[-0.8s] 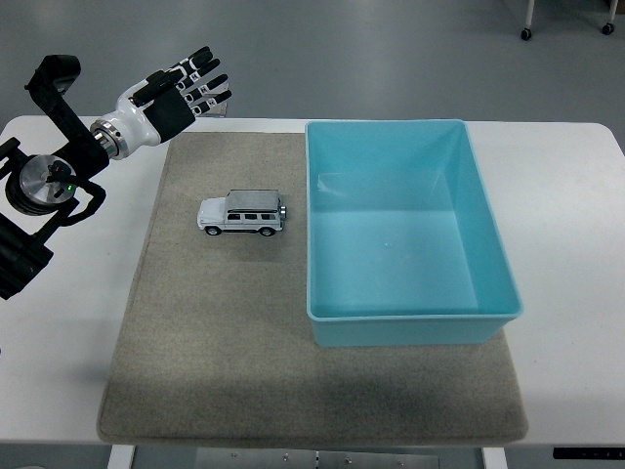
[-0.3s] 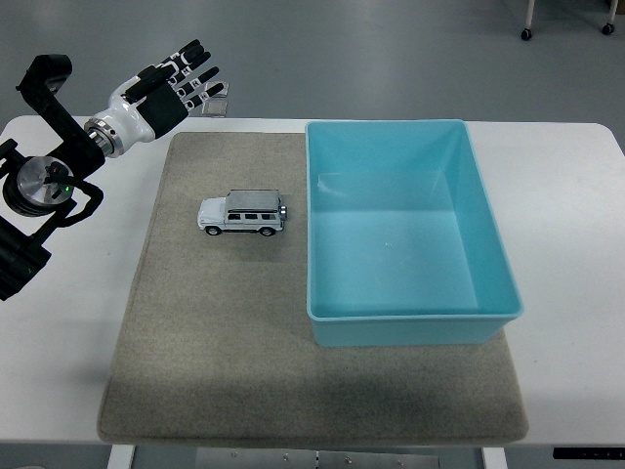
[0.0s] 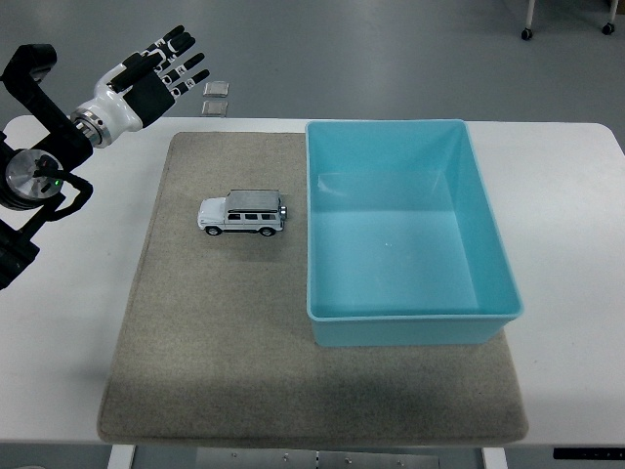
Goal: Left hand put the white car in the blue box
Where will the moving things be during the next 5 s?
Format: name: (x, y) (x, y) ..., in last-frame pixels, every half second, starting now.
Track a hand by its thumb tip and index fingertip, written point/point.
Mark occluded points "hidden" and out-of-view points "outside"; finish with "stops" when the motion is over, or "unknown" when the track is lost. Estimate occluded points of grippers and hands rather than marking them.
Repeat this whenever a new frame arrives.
white toy car: (242, 213) (242, 213) (242, 213) (242, 213) (242, 213) (242, 213) (242, 214) (241, 209) (233, 153) (264, 114) (375, 178)
five-fingered robot hand: (188, 36)/(183, 27) (220, 79)/(201, 28) (207, 140)/(218, 59) (202, 197)/(240, 124) (214, 226)/(263, 159) (231, 234)/(277, 171) (238, 235)/(275, 187) (237, 225)/(264, 189) (224, 168)/(253, 131) (251, 130)/(286, 90) (361, 193)/(399, 157)

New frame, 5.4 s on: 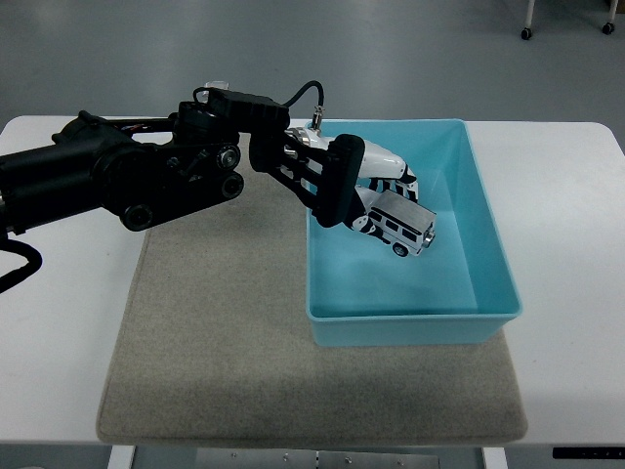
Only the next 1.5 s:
white toy car: (394, 221) (362, 247) (342, 252) (342, 253)
five-fingered robot hand: (381, 234)/(417, 198) (384, 210)/(439, 136) (349, 115)/(367, 32) (255, 56)/(249, 10)

